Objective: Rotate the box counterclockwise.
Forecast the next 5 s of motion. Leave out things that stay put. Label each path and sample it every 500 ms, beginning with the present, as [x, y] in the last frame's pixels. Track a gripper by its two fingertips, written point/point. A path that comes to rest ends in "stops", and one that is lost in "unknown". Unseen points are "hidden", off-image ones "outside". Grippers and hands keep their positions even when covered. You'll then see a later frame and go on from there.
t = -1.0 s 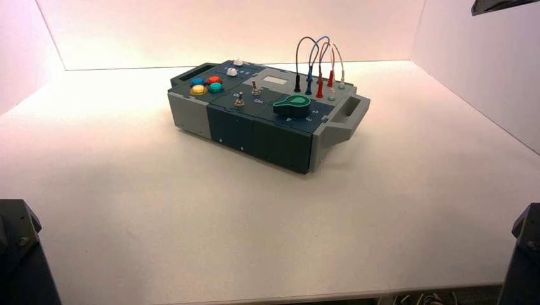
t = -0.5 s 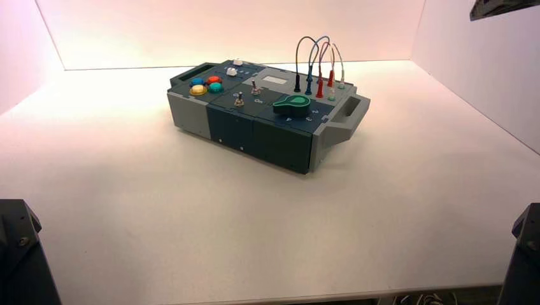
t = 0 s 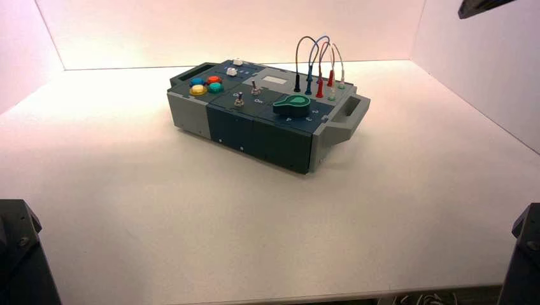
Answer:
control box with buttons and wires: [265, 111] [265, 111] [265, 111] [265, 111] [265, 111] [265, 111] [265, 111] [265, 111] [263, 111] [247, 115] [234, 115]
robot's left gripper: outside outside [152, 1]/[152, 1] [167, 19]/[167, 19] [188, 30]/[188, 30] [200, 41]/[200, 41] [215, 54]/[215, 54] [215, 61]/[215, 61] [211, 69]/[211, 69] [184, 77]/[184, 77] [156, 84]/[156, 84]
robot's right gripper: [480, 7]/[481, 7] [453, 33]/[454, 33] [411, 62]/[412, 62] [398, 96]/[399, 96] [382, 117]/[383, 116] [367, 133]/[368, 132] [352, 137]/[352, 137] [343, 145]/[343, 145] [342, 146]/[343, 146] [340, 140]/[340, 140] [328, 118]/[328, 118]

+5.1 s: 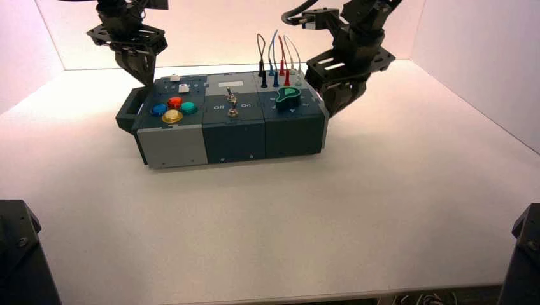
control box with buttons and wires: [231, 115] [237, 114] [243, 113] [243, 113] [243, 113] [238, 110] [229, 109] [225, 108] stops
robot's left gripper: [154, 86]/[154, 86] [151, 92]/[151, 92] [149, 95]/[149, 95] [149, 95]/[149, 95] [149, 95]/[149, 95] [145, 98]/[145, 98] [135, 109]/[135, 109] [129, 113]/[129, 113] [126, 97]/[126, 97] [127, 62]/[128, 62] [135, 47]/[135, 47]
robot's right gripper: [326, 113]/[327, 113] [310, 70]/[310, 70] [322, 74]/[323, 73] [360, 72]/[360, 72] [350, 88]/[351, 88] [337, 78]/[338, 78] [320, 74]/[321, 74] [311, 66]/[312, 66] [312, 62]/[313, 62] [330, 46]/[330, 46] [333, 34]/[334, 34]

